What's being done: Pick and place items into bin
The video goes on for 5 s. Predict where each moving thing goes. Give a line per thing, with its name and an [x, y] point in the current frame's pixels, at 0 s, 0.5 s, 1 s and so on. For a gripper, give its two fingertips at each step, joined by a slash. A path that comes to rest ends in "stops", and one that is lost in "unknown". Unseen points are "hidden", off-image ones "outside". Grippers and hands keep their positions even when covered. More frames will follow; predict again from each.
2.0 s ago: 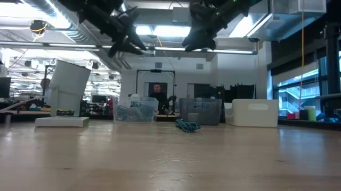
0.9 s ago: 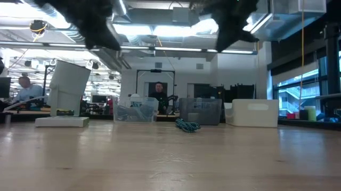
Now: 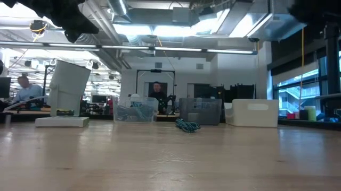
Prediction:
small black object: hidden hidden hidden hidden [205, 64] [193, 54] [188, 65] [194, 92] [195, 105] [192, 111] [191, 114]
robot's left gripper: [98, 32]/[98, 32] [98, 32]/[98, 32] [98, 33]/[98, 33] [98, 33]/[98, 33] [99, 33]/[98, 33] [101, 37]/[101, 37] [102, 43]/[102, 43] [102, 46]/[102, 46] [104, 52]/[104, 52] stops
robot's right gripper: outside outside outside outside [256, 85]/[270, 98] [172, 47]/[176, 56] [183, 63]/[186, 67] [189, 96]/[192, 98] [190, 111]/[192, 112] stops

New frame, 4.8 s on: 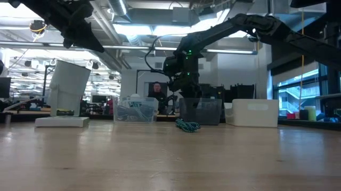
flat white box: [62, 122] [62, 122] [62, 122] [62, 122] [62, 122] [62, 122] [67, 122] [73, 122] [109, 123] [112, 124] [112, 124]
robot's left gripper: [104, 52]/[104, 52] [104, 52]/[104, 52] [104, 52]/[104, 52] [104, 51]/[104, 51] [102, 52]/[102, 52] [95, 56]/[95, 56] [52, 89]/[52, 89] [54, 117]/[54, 117] [103, 119]/[103, 119] [100, 101]/[100, 101] [84, 104]/[89, 103]
robot's right gripper: [189, 113]/[192, 113] [191, 113]/[191, 113] [192, 93]/[192, 93] [191, 63]/[191, 63] [168, 48]/[168, 48] [129, 67]/[129, 67] [139, 89]/[140, 90] [144, 93]/[144, 93] [153, 100]/[154, 100] [152, 103]/[154, 104] [136, 104]/[141, 110]

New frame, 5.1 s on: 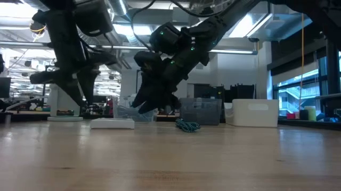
flat white box: [112, 124] [121, 124] [122, 124] [122, 124] [123, 124] [123, 124] [123, 124] [119, 122] [112, 119] [109, 114] [106, 109]
teal braided cable bundle: [188, 126] [188, 126] [188, 126] [188, 126] [188, 126] [188, 126] [188, 126] [185, 126] [180, 126] stops
robot's left gripper: [84, 106]/[91, 105] [87, 125]/[96, 123] [90, 117]/[99, 114] [93, 120]/[101, 118] [92, 122]/[99, 120] [96, 119]/[103, 117] [94, 124]/[102, 122] [93, 125]/[97, 124] [88, 126]/[90, 126] [92, 126]/[93, 125] [94, 126]/[96, 125]
robot's right gripper: [134, 106]/[140, 112] [132, 109]/[138, 115] [135, 111]/[141, 117] [135, 112]/[142, 118] [136, 112]/[142, 118] [136, 112]/[142, 118] [136, 113]/[143, 119] [129, 119]/[136, 127] [120, 105]/[126, 114] [117, 88]/[122, 99] [117, 96]/[122, 104]

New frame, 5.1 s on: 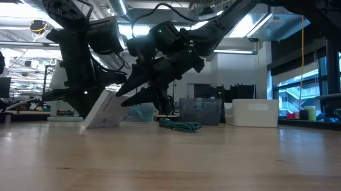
flat white box: [105, 109] [109, 113] [113, 114] [117, 111] [160, 80] [204, 59] [245, 83] [251, 104] [250, 112] stops
robot's left gripper: [94, 125]/[96, 125] [90, 126]/[92, 125] [93, 125]/[95, 125] [94, 116]/[96, 115] [100, 70]/[101, 69] [100, 55]/[101, 54] [100, 55]/[101, 55] [100, 55]/[101, 55] [100, 56]/[101, 55] [100, 56]/[101, 55] [108, 44]/[108, 43]
robot's right gripper: [117, 94]/[122, 103] [117, 92]/[126, 107] [120, 107]/[128, 118] [123, 106]/[124, 108] [147, 71]/[148, 74] [205, 57]/[206, 58] [248, 82]/[250, 83] [250, 98]/[254, 100] [248, 96]/[255, 99] [242, 67]/[248, 70] [226, 38]/[229, 45]

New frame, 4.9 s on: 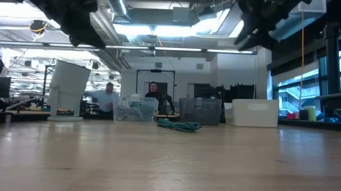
teal braided cable bundle: [180, 126] [180, 126] [180, 126] [180, 126] [180, 126] [180, 126] [180, 126] [179, 126] [172, 110] [156, 72] [139, 75]
robot's left gripper: [104, 49]/[104, 48] [110, 37]/[110, 36] [109, 35]/[109, 34] [128, 28]/[128, 28] [140, 33]/[140, 33] [152, 41]/[152, 41] [186, 71]/[186, 72] [180, 112]/[170, 115] [165, 127]/[161, 128] [167, 71]/[166, 71] [133, 74]/[133, 74]
robot's right gripper: [235, 46]/[239, 52] [206, 41]/[206, 43] [226, 67]/[226, 67] [246, 66]/[246, 66] [260, 54]/[260, 54] [273, 41]/[273, 41] [275, 45]/[274, 46] stops

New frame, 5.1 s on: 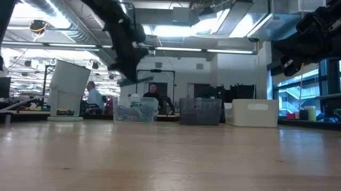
teal braided cable bundle: [135, 82] [135, 99] [135, 107] [135, 111] stops
robot's left gripper: [133, 81]/[134, 81] [135, 97]/[137, 97] [137, 86]/[141, 85] [144, 42]/[144, 42] [122, 30]/[122, 30] [99, 27]/[99, 27] [89, 29]/[89, 29] [80, 30]/[80, 30] [81, 37]/[81, 37] [84, 41]/[84, 40] [84, 40]/[84, 40]

